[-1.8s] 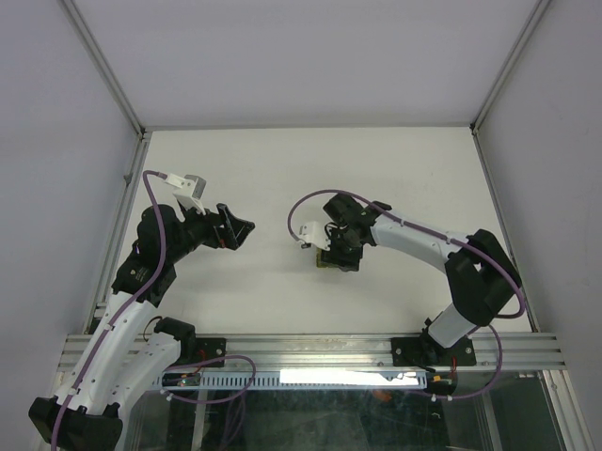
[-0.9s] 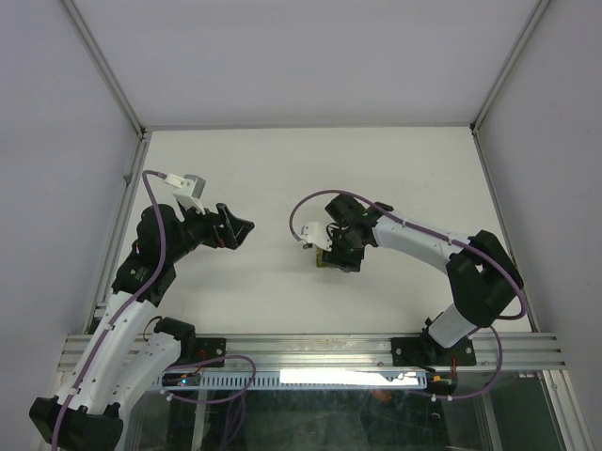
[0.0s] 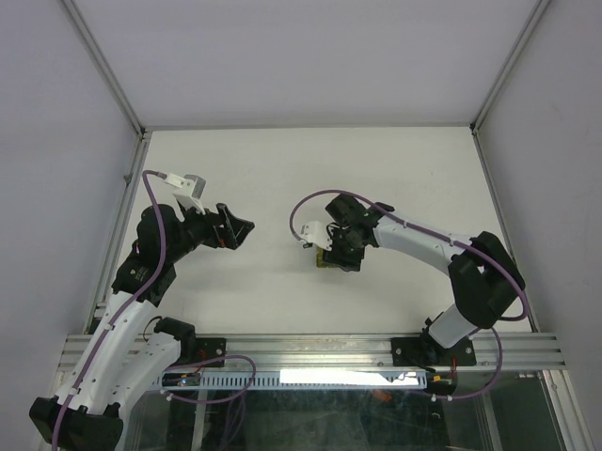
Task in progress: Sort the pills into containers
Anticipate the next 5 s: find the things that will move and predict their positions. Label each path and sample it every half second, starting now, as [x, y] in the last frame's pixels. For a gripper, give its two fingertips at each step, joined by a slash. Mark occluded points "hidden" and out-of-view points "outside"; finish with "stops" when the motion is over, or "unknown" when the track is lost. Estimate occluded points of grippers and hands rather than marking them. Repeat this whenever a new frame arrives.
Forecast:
clear pill bottle: hidden hidden hidden [344, 226] [353, 199] [357, 210] stops
small orange bottle cap: hidden hidden hidden hidden hidden [233, 228] [233, 228] [233, 228] [233, 228] [235, 228] [254, 223]
robot's left gripper: [225, 217]/[252, 223] [225, 217]/[253, 223] [225, 217]/[253, 223] [229, 215]/[255, 222] [244, 211]/[264, 212] [222, 218]/[247, 211] [217, 220]/[243, 215] [225, 226]/[244, 223] [224, 231]/[240, 229] [227, 229]/[238, 228] [252, 222]/[262, 221]
robot's right gripper: [345, 269]/[347, 252] [346, 269]/[347, 253] [344, 269]/[345, 253] [343, 251]/[346, 236] [340, 209]/[343, 194] [345, 227]/[346, 209] stops

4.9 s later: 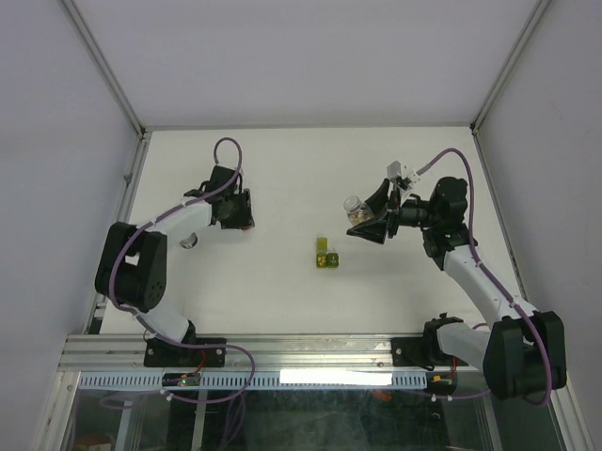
clear pill bottle: [358, 211] [357, 216] [353, 223] [350, 228] [349, 228] [348, 228] [345, 231] [345, 234] [347, 239] [345, 237] [342, 234]
small orange bottle cap: [246, 225] [301, 210] [312, 215] [320, 219] [324, 220] [327, 221] [331, 224] [334, 225] [336, 233] [333, 230] [330, 228]
robot's left gripper: [242, 226]/[253, 225] [301, 210]/[304, 211] [316, 217]/[318, 218] [321, 218]/[323, 220] [323, 218]/[325, 220] [327, 220]/[330, 222] [330, 223]/[334, 225] [331, 226]/[338, 228] [335, 232]/[339, 239] [339, 226]/[338, 242] [339, 216]/[340, 252]
robot's right gripper: [347, 228]/[348, 213] [347, 234]/[348, 216] [343, 245]/[344, 227] [342, 246]/[343, 228] [342, 246]/[343, 227] [341, 246]/[342, 227] [338, 248]/[339, 230] [338, 249]/[340, 232] [341, 256]/[343, 240] [341, 255]/[342, 238] [337, 251]/[337, 233]

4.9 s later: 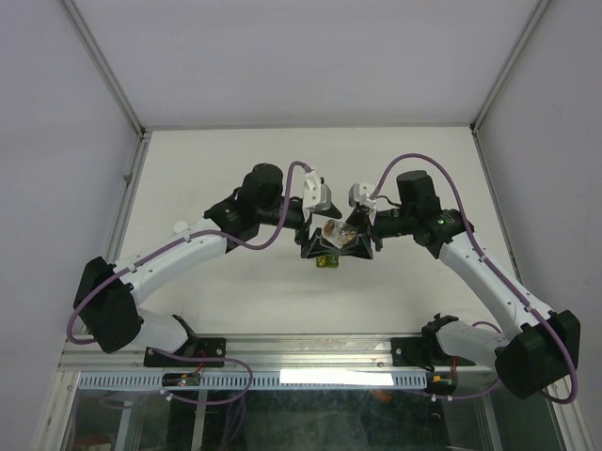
clear pill bottle: [341, 234] [342, 234] [343, 233] [344, 233] [344, 234] [345, 234] [348, 238] [346, 233] [349, 229] [354, 226] [354, 226]
small orange bottle cap: [330, 228] [331, 228] [331, 228] [332, 227] [333, 227] [335, 227] [337, 231] [335, 227] [337, 225] [340, 221] [341, 220]
robot's left gripper: [342, 217]/[342, 251] [322, 217]/[330, 253] [305, 214]/[318, 227] [315, 216]/[333, 221] [325, 220]/[338, 224] [330, 223]/[339, 227] [336, 227]/[343, 237] [339, 207]/[344, 243] [311, 212]/[323, 239] [326, 219]/[346, 231] [333, 217]/[349, 223]

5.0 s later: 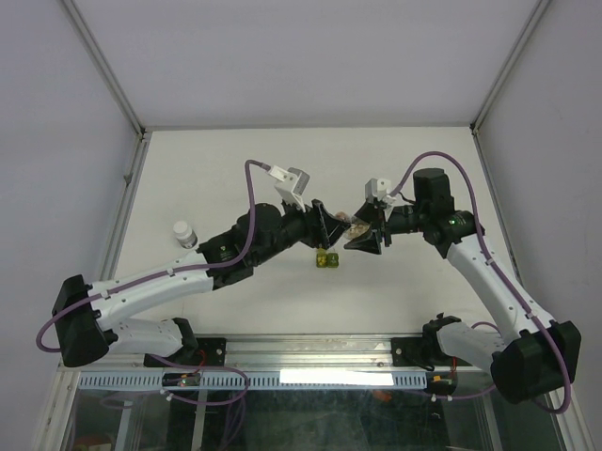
robot's left gripper: [333, 217]/[349, 223] [341, 221]/[350, 225] [346, 225]/[352, 235] [346, 220]/[350, 255] [318, 213]/[333, 250] [303, 225]/[314, 251] [312, 225]/[330, 243] [325, 218]/[348, 230] [338, 222]/[350, 228] [342, 224]/[351, 234] [348, 220]/[349, 240]

